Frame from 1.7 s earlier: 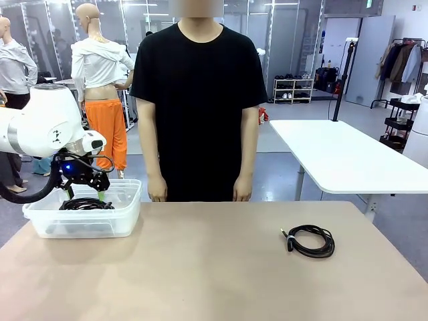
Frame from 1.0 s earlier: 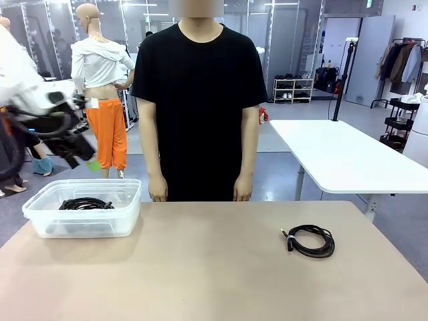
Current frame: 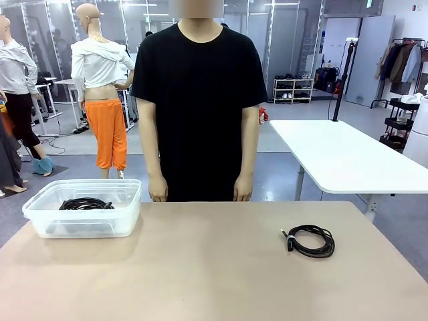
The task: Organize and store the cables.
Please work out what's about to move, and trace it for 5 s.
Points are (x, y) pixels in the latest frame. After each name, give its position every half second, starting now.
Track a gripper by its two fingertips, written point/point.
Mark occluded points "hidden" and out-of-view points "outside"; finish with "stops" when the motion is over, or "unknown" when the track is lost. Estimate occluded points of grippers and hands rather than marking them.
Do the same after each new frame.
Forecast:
coiled black cable: (310, 241) (310, 241) (310, 241) (310, 241) (310, 241) (310, 241) (310, 241) (310, 241) (301, 238) (286, 233) (272, 227)
robot's right gripper: outside outside (417, 224)/(379, 217) (331, 213)/(298, 210) (309, 225)/(279, 221) (307, 235)/(279, 231) (303, 239)/(276, 235) (293, 242)/(284, 241) (293, 239)/(287, 238) (294, 233)/(289, 232) (255, 225)/(249, 225)

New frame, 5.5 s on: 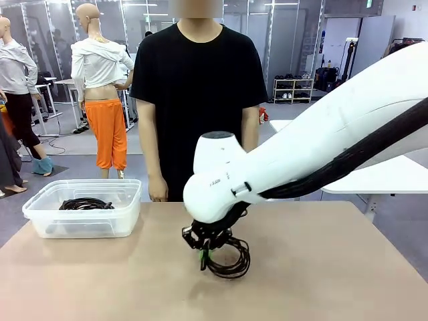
coiled black cable: (225, 257) (219, 263) stops
robot's left gripper: outside outside outside outside outside (98, 190)/(76, 184) (167, 213)/(133, 207) (178, 209)/(144, 205) (179, 210)/(146, 206) (187, 226)/(153, 222) (199, 255)/(167, 251)
robot's right gripper: (208, 255)/(203, 255) (211, 260)/(188, 261) (219, 245)/(189, 246) (266, 222)/(235, 223) (346, 205)/(321, 206) (413, 202)/(398, 206) outside outside outside stops

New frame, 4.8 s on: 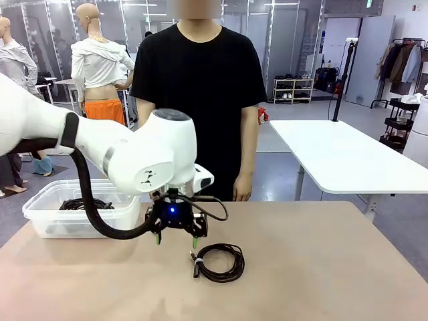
coiled black cable: (219, 263) (219, 263) (219, 263) (219, 263) (221, 261) (213, 247) (206, 233) (199, 219) (162, 199) (104, 182) (80, 188)
robot's left gripper: (194, 246)/(161, 242) (207, 257)/(175, 254) (212, 263)/(187, 263) (208, 264)/(192, 264) (203, 262)/(198, 263) (193, 233)/(187, 234) (182, 217)/(176, 217) (180, 217)/(174, 217) (147, 194)/(142, 194) (78, 181)/(72, 182) (65, 188)/(60, 189)

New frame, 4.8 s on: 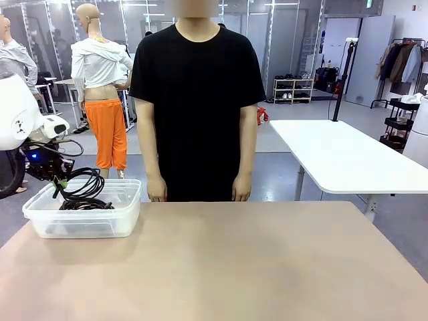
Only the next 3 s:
coiled black cable: (80, 185) (81, 193) (83, 201) stops
robot's left gripper: (63, 186)/(57, 186) (69, 194)/(63, 194) (78, 193)/(52, 194) (79, 187)/(52, 189) stops

